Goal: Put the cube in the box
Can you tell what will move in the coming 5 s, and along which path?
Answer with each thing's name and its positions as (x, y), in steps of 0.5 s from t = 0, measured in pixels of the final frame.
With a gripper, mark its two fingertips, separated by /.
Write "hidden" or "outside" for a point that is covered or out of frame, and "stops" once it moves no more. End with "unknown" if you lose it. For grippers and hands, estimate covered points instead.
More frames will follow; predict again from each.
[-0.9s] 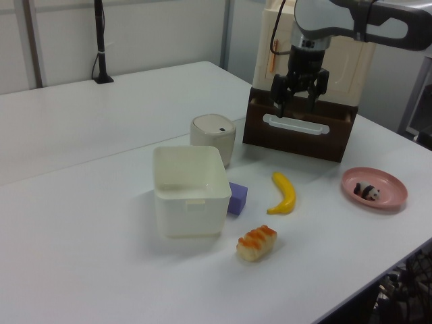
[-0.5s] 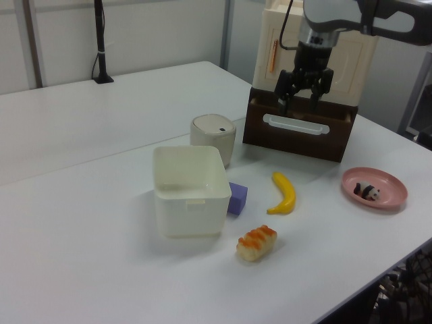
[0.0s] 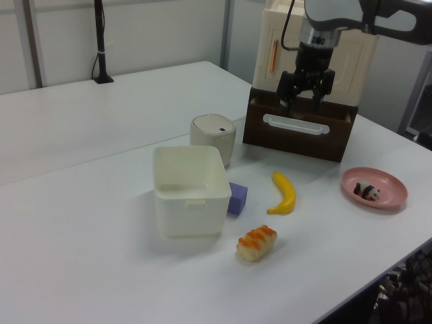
gripper: (312, 111)/(285, 115) (313, 112)/(287, 116) (313, 112)/(286, 116) (309, 109)/(285, 115) (302, 111)/(291, 122) (280, 125)/(274, 138) (263, 140)/(256, 155) (250, 161)/(245, 178) (244, 171)/(239, 187) (240, 179)/(235, 196) (240, 180)/(235, 198)

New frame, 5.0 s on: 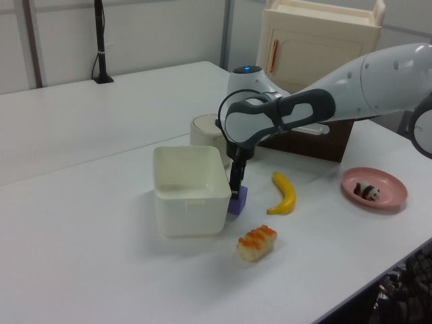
purple cube: (236, 198) (236, 198) (235, 195) (242, 162) (252, 139) (239, 140) (219, 143) (197, 172) (185, 192) (200, 193) (203, 193)
gripper: (240, 180)/(235, 198) (240, 184)/(235, 202) (239, 188)/(237, 200) (242, 159)/(239, 171) (263, 128)/(259, 140) (243, 135)/(240, 148) (226, 137)/(223, 149) (209, 137)/(206, 151) (208, 128)/(201, 146) (239, 118)/(227, 132) (293, 94)/(270, 99)

